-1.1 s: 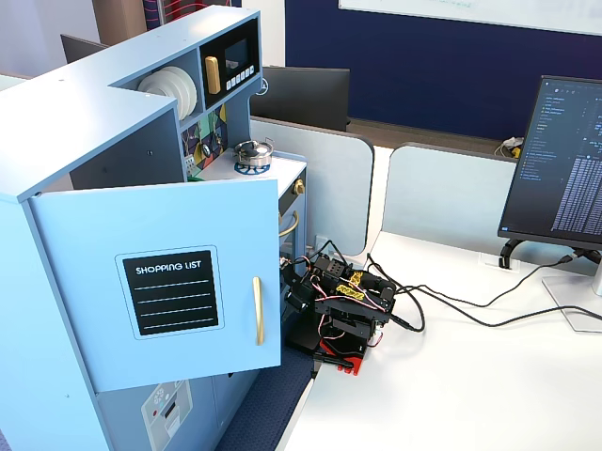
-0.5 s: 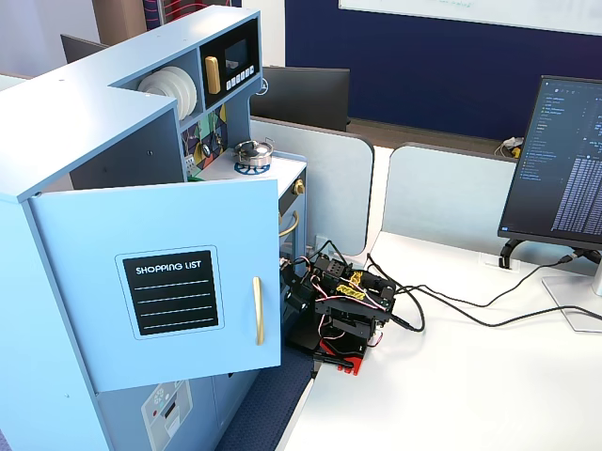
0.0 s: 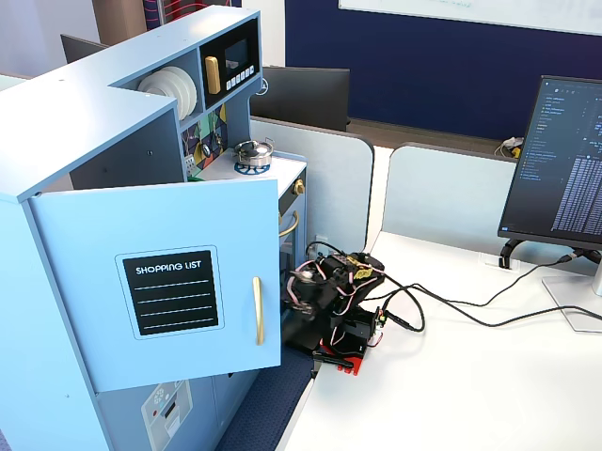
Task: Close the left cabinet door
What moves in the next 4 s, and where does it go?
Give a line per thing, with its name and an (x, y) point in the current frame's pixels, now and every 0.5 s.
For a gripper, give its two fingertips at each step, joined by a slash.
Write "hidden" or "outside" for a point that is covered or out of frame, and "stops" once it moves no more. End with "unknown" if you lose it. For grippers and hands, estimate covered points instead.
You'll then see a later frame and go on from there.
light blue cabinet door with shopping list: (167, 281) (167, 281) (167, 281) (167, 281) (167, 275) (141, 252) (126, 246) stops
black robot gripper: (276, 334)/(286, 342) (297, 356)/(309, 363) (318, 379)/(332, 384) (301, 411)/(314, 417) (266, 400)/(282, 408) (186, 322)/(194, 334) (188, 299)/(194, 311) (222, 299)/(229, 310) (260, 301)/(268, 312)

